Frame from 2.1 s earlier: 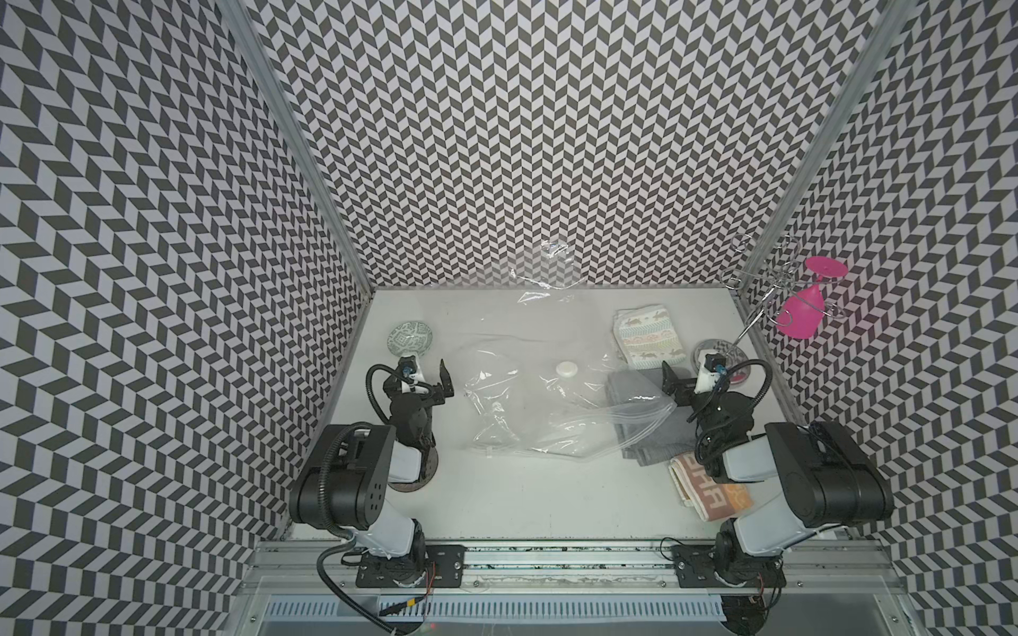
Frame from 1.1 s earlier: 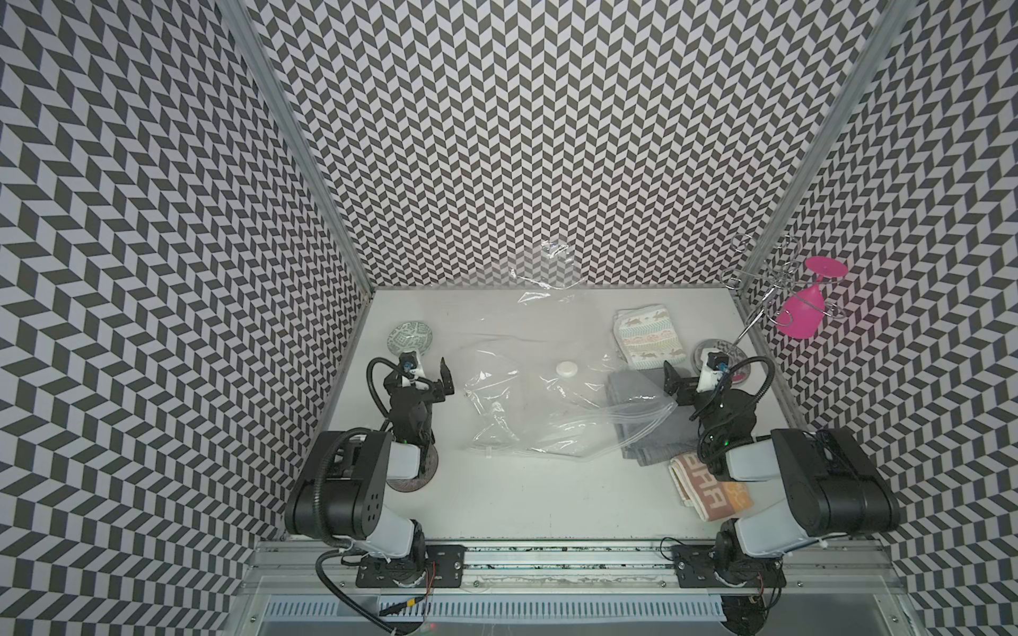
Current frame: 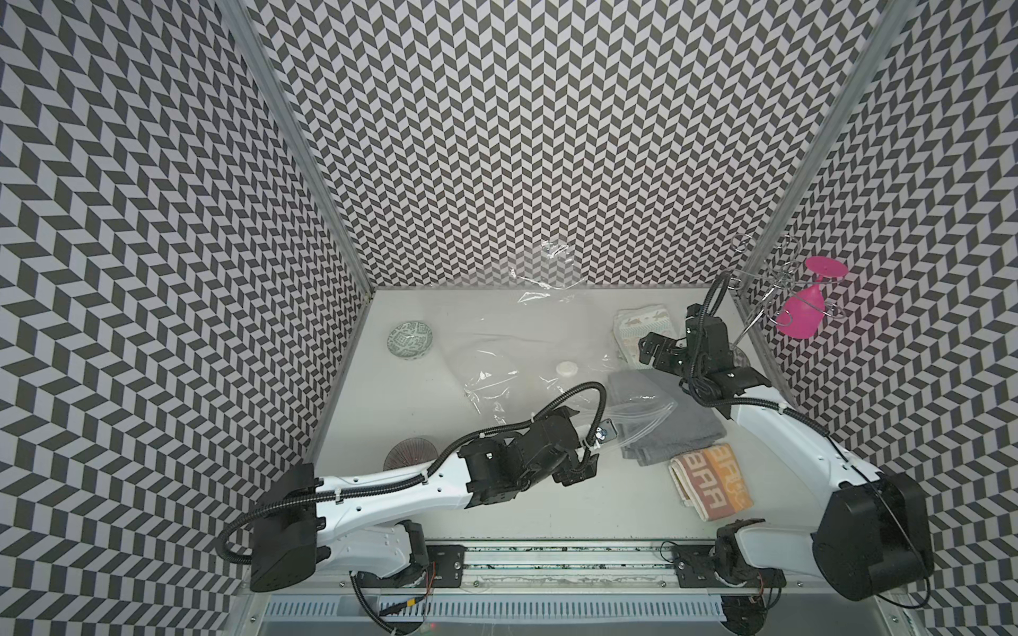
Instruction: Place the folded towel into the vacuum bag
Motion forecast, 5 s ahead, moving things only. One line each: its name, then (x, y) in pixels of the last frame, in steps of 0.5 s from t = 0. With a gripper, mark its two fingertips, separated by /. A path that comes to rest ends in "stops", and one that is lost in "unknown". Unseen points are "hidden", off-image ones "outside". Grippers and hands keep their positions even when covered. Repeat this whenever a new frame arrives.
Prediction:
clear plastic vacuum bag: (544, 369) (544, 369) (543, 365) (536, 359) (533, 356) (529, 353) (524, 349) (523, 347) stops
gray folded towel: (663, 415) (663, 415) (663, 415) (663, 415) (663, 415) (654, 411) (643, 406) (636, 403) (626, 400) (622, 399) (649, 391)
robot's left gripper: (577, 412)/(595, 451) (570, 403)/(580, 422) (588, 398)/(588, 399) (574, 377)/(575, 377) (573, 376)/(573, 376) (567, 373)/(568, 373) (565, 373)/(565, 374) (565, 377)/(565, 377) (566, 380)/(567, 381) (566, 380)/(566, 380) (558, 374)/(558, 374)
robot's right gripper: (641, 341)/(677, 353) (663, 369)/(694, 391) (716, 395)/(744, 430) (705, 414)/(733, 448) (696, 406)/(724, 436) (659, 404)/(688, 424) (663, 396)/(688, 420) (649, 395)/(674, 414) (636, 399)/(655, 414) (641, 405)/(643, 406) (666, 387)/(669, 388)

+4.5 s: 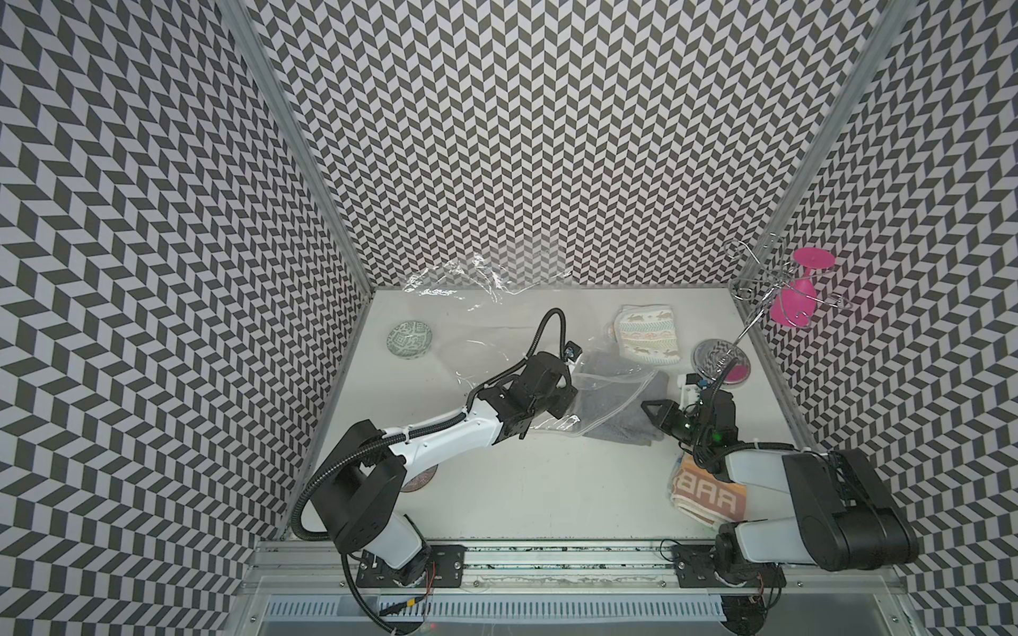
clear plastic vacuum bag: (525, 345) (520, 342) (511, 339) (511, 336) (518, 335) (528, 338) (534, 339) (550, 336) (561, 342) (563, 347) (564, 352)
gray folded towel: (622, 399) (649, 391) (671, 366) (626, 362) (595, 389) (605, 375) (609, 369) (606, 374) (594, 386) (601, 384) (592, 382)
robot's left gripper: (566, 380)/(566, 380) (558, 374)/(558, 374) (544, 368)/(544, 368) (549, 368)/(549, 368) (568, 345)/(568, 345) (575, 346)/(575, 346) (583, 345)/(584, 345) (602, 334)/(602, 334) (612, 330)/(613, 330) (608, 347)/(609, 347) (620, 352)/(620, 352)
robot's right gripper: (641, 405)/(643, 406) (666, 387)/(669, 388) (676, 358)/(679, 359) (655, 346)/(656, 344) (610, 380)/(611, 379) (625, 360)/(628, 361) (628, 360)/(631, 361) (616, 371)/(618, 372) (597, 376)/(600, 376) (615, 343)/(616, 344) (593, 354)/(595, 354)

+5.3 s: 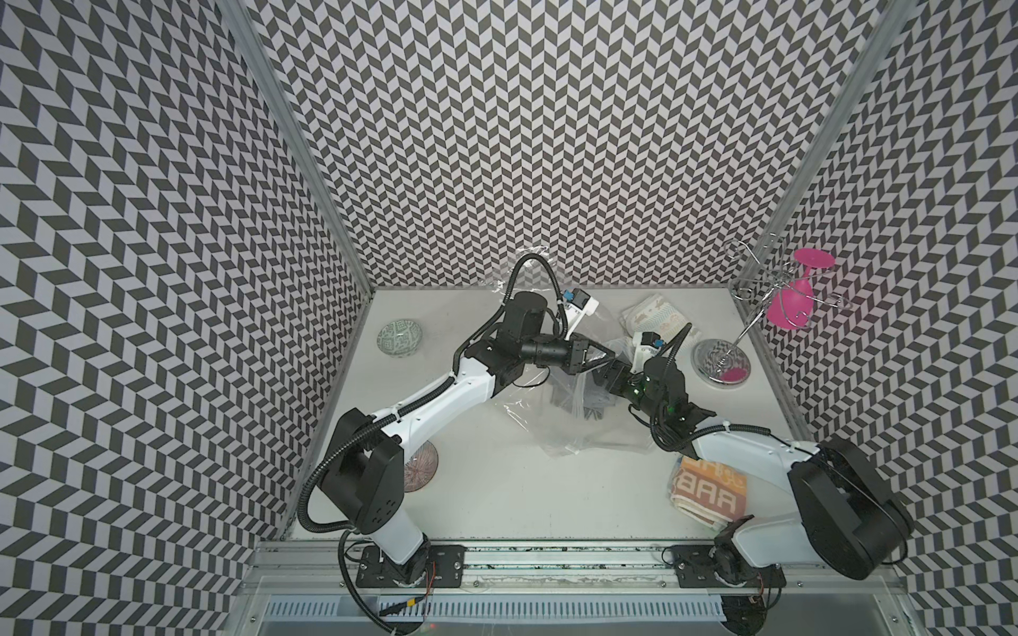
gray folded towel: (587, 382) (594, 387) (598, 391) (585, 381) (577, 366) (574, 357) (571, 348) stops
robot's left gripper: (615, 355)/(616, 355) (612, 355)/(613, 355) (613, 355)/(613, 355) (624, 350)/(624, 350) (626, 354)/(626, 354) (599, 340)/(599, 340) (591, 339)/(591, 339) (581, 336)/(581, 336) stops
robot's right gripper: (590, 356)/(611, 365) (618, 389)/(639, 391) (614, 424)/(617, 424) (597, 412)/(601, 412) (562, 372)/(571, 371) (593, 383)/(615, 377) (649, 343)/(673, 356) (664, 349)/(683, 369) (660, 355)/(678, 374) (667, 340)/(682, 360) (663, 338)/(671, 350)

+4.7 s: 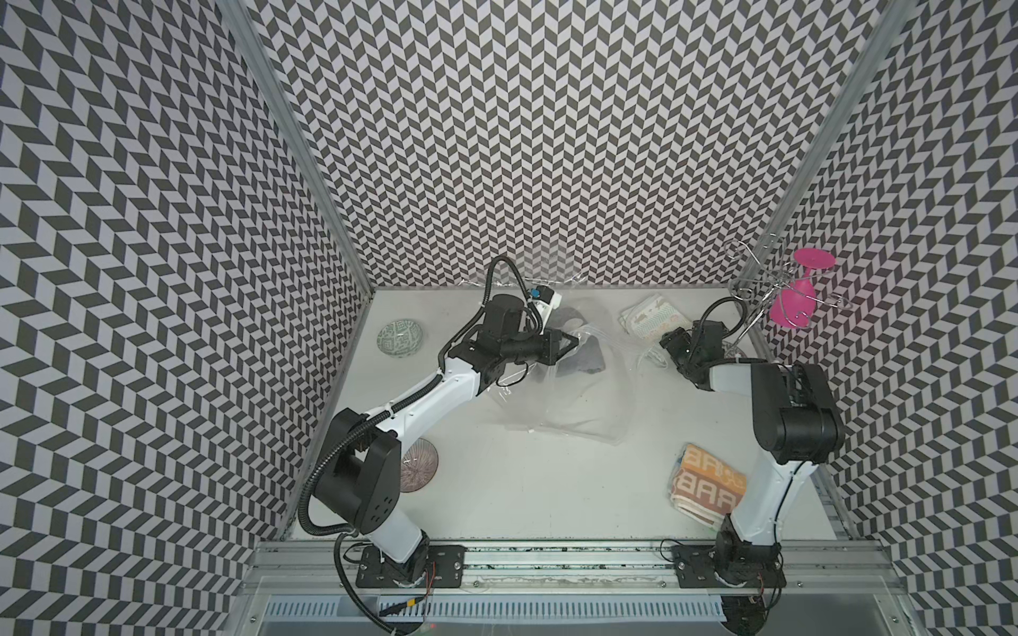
pastel patterned folded towel: (657, 323) (654, 330) (656, 359) (656, 374) (651, 370) (651, 370) (679, 358) (636, 342) (594, 370) (594, 366) (589, 376)
robot's left gripper: (577, 340)/(577, 340) (576, 338)/(576, 339) (574, 337)/(574, 337) (574, 337)/(574, 337) (574, 337)/(574, 337) (575, 334)/(575, 334) (573, 334)/(574, 334) (573, 333)/(573, 333) (574, 318)/(574, 318) (570, 320)/(571, 320) (597, 338)/(598, 338)
robot's right gripper: (665, 335)/(680, 355) (665, 349)/(666, 351) (666, 390)/(667, 391) (659, 385)/(673, 404) (663, 371)/(677, 388) (668, 385)/(669, 386) (686, 356)/(688, 357) (649, 336)/(650, 336) (617, 376)/(618, 376) (634, 351)/(636, 351) (597, 360)/(598, 361)

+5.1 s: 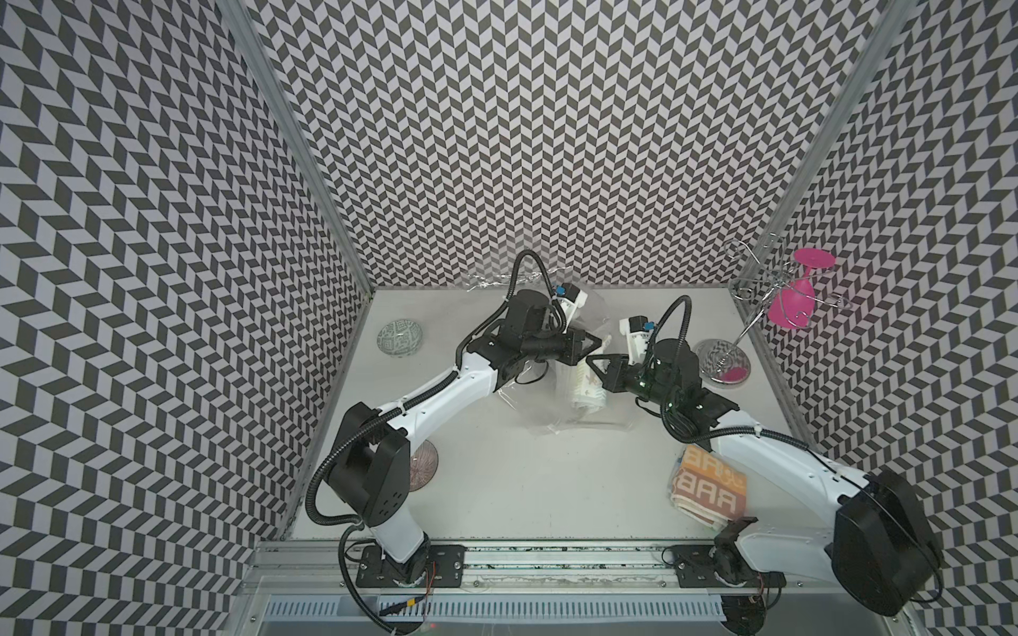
pastel patterned folded towel: (589, 378) (598, 388) (604, 390) (585, 398) (554, 377) stops
orange lettered folded towel: (708, 485) (708, 485) (708, 485) (708, 485) (708, 485) (708, 485) (708, 485) (707, 483) (682, 452) (647, 410) (647, 410)
robot's left gripper: (601, 341)/(601, 342) (603, 341)/(604, 341) (604, 343)/(605, 343) (614, 351)/(615, 352) (620, 354)/(620, 354) (605, 343)/(606, 343) (594, 345)/(595, 345) stops
robot's right gripper: (588, 358)/(589, 358) (606, 380)/(609, 381) (612, 381)/(633, 394) (601, 406)/(611, 410) (563, 368)/(574, 373) (572, 363)/(595, 368) (638, 396)/(669, 413) (676, 453)/(710, 478) (640, 418)/(668, 435) (665, 375)/(693, 395) (662, 398)/(682, 418)

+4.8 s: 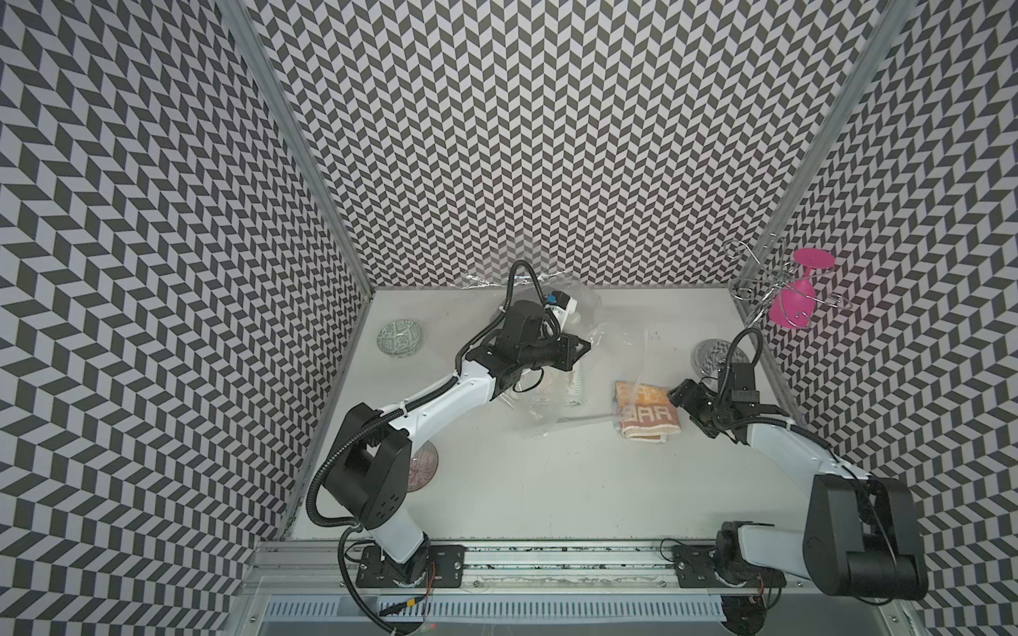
orange lettered folded towel: (647, 410) (647, 410) (633, 413) (640, 402) (672, 355) (629, 361) (592, 355) (586, 342) (587, 359) stops
robot's right gripper: (668, 394)/(691, 415) (655, 397)/(674, 415) (632, 409)/(645, 420) (640, 414)/(642, 415) (681, 359)/(683, 360) (627, 365)/(628, 365) (602, 370)/(604, 371) (571, 319)/(588, 327) (601, 359)/(622, 367) (585, 395)/(586, 395) (565, 391)/(566, 391)

